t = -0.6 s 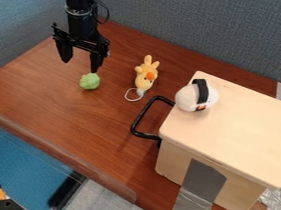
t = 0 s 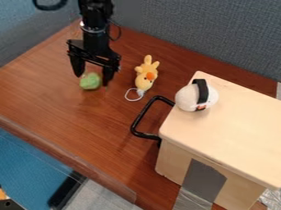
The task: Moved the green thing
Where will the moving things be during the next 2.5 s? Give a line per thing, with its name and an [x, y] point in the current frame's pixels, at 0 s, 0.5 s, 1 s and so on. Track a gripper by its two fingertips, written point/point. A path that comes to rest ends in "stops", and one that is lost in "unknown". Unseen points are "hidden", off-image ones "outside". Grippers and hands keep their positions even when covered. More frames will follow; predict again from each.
green toy vegetable: [91, 81] [92, 81] [86, 81] [92, 58] [95, 45] [88, 51]
black robot gripper: [79, 77]/[105, 86] [79, 76]/[105, 86] [72, 81]/[94, 89] [79, 59]/[100, 65] [82, 46]/[102, 52] [74, 50]/[97, 57]

